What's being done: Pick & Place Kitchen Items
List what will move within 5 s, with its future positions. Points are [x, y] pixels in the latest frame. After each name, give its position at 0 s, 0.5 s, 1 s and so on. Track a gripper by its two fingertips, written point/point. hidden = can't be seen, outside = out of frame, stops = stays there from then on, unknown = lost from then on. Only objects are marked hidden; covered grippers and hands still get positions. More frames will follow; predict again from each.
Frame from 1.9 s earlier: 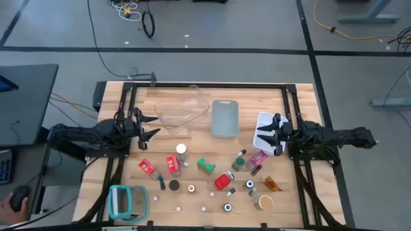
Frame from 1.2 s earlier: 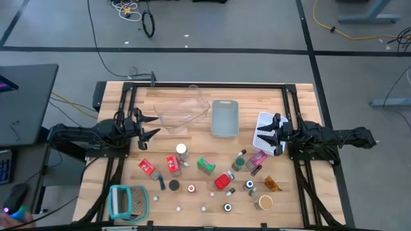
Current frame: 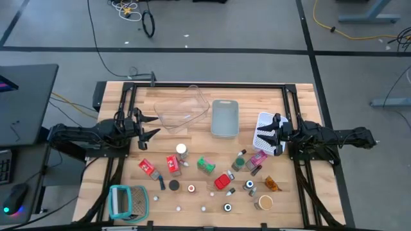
robot's left gripper: [159, 119]/[161, 129] [159, 119]/[161, 129] [159, 120]/[161, 130] [159, 119]/[160, 129] [158, 116]/[159, 126] [157, 124]/[155, 135] [164, 124]/[162, 136] [174, 133]/[172, 144] [176, 150]/[172, 160] [176, 152]/[173, 160] [179, 159]/[175, 167]
robot's right gripper: [257, 135]/[257, 129] [257, 135]/[257, 129] [257, 135]/[257, 129] [257, 136]/[257, 129] [263, 128]/[263, 122] [263, 125]/[261, 120] [253, 129]/[252, 125] [254, 131]/[253, 125] [253, 124]/[254, 118] [257, 119]/[257, 114] [257, 119]/[257, 114]

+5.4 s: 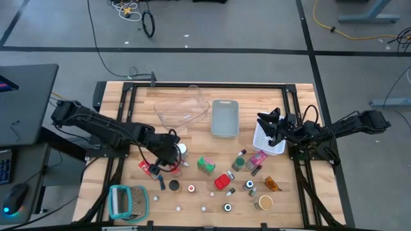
red carton: [174, 166] [180, 147] [186, 129] [178, 111] [177, 112] [174, 111] [171, 109] stops
robot's left gripper: [176, 163]/[174, 165] [176, 162]/[175, 162] [182, 128]/[182, 128] [175, 110]/[175, 110] [174, 108]/[174, 108] [167, 104]/[168, 105] [164, 99]/[166, 103] [165, 94]/[169, 100] [169, 100]/[172, 107] [173, 109]/[174, 117] [173, 110]/[174, 118]
robot's right gripper: [257, 119]/[257, 114] [257, 119]/[257, 114] [257, 119]/[257, 114] [257, 119]/[257, 114] [257, 119]/[257, 114] [257, 119]/[257, 114] [257, 119]/[257, 114] [257, 126]/[256, 120] [227, 140]/[226, 133] [219, 154]/[218, 146] [255, 155]/[256, 148]

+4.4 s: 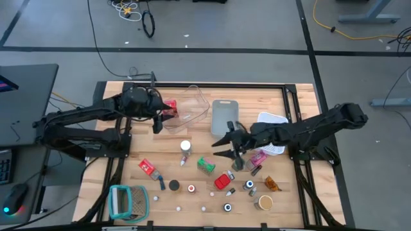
small dark brown tube: [256, 171] [256, 171] [256, 171] [257, 171] [258, 172] [259, 173] [261, 175] [263, 177] stops
robot's right gripper: [214, 154]/[212, 146] [250, 152]/[250, 145] [258, 159]/[258, 152] [255, 152]/[255, 151] [256, 158]/[255, 152] [258, 161]/[256, 157] [257, 159]/[257, 159] [256, 159]/[256, 159] [256, 159]/[255, 157] [260, 159]/[262, 153] [261, 161]/[262, 156]

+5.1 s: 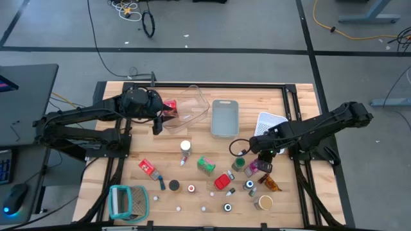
purple carton: [254, 167] [253, 159] [232, 129] [201, 103] [195, 102] stops
robot's left gripper: [173, 110]/[174, 117] [173, 109]/[174, 117] [173, 109]/[174, 117] [174, 109]/[175, 116] [173, 109]/[175, 116] [173, 109]/[175, 116] [173, 109]/[175, 116] [178, 113]/[179, 120] [186, 131]/[185, 138] [185, 125]/[185, 133] [185, 124]/[186, 131]
robot's right gripper: [260, 161]/[260, 158] [257, 156]/[257, 156] [244, 125]/[244, 124] [206, 99]/[206, 99] [200, 102]/[200, 102] [201, 99]/[202, 97] [193, 92]/[195, 88] [196, 114]/[196, 111] [202, 146]/[201, 143] [200, 157]/[200, 152] [201, 160]/[201, 153]

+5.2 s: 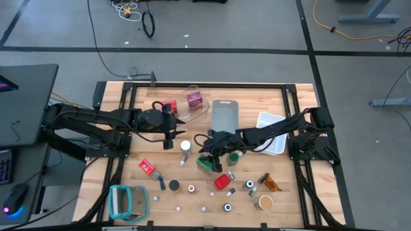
green carton: [205, 166] [205, 166] [205, 167] [204, 154] [201, 123] [198, 105] [195, 108] [199, 105] [201, 105] stops
robot's right gripper: [200, 159]/[199, 152] [202, 158]/[202, 151] [204, 159]/[204, 154] [203, 156]/[203, 156] [206, 118]/[206, 118] [205, 97]/[205, 97] [204, 100]/[204, 100] [210, 93]/[210, 93] [211, 97]/[211, 97] [209, 100]/[209, 100] [209, 101]/[209, 101]

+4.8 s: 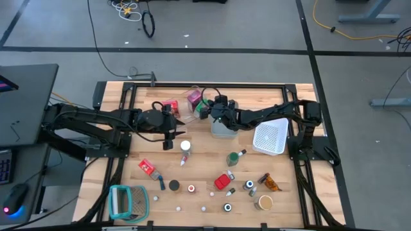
red and gray carton: [149, 169] [149, 169] [149, 169] [149, 169] [149, 169] [149, 169] [149, 170] [149, 170] [150, 171] [153, 166] [174, 133]
robot's left gripper: [185, 124]/[185, 132] [185, 124]/[186, 131] [185, 126]/[186, 133] [178, 143]/[177, 151] [162, 153]/[160, 160] [153, 159]/[150, 166] [153, 160]/[149, 167] [153, 160]/[149, 167] [151, 168]/[150, 170] [156, 165]/[156, 165] [171, 132]/[171, 132]
robot's right gripper: [209, 101]/[209, 101] [207, 100]/[210, 99] [196, 112]/[199, 108] [207, 139]/[208, 134] [207, 144]/[207, 139] [206, 137]/[206, 132] [205, 135]/[205, 131] [204, 135]/[204, 130] [203, 134]/[203, 130] [201, 139]/[201, 134] [201, 142]/[201, 137]

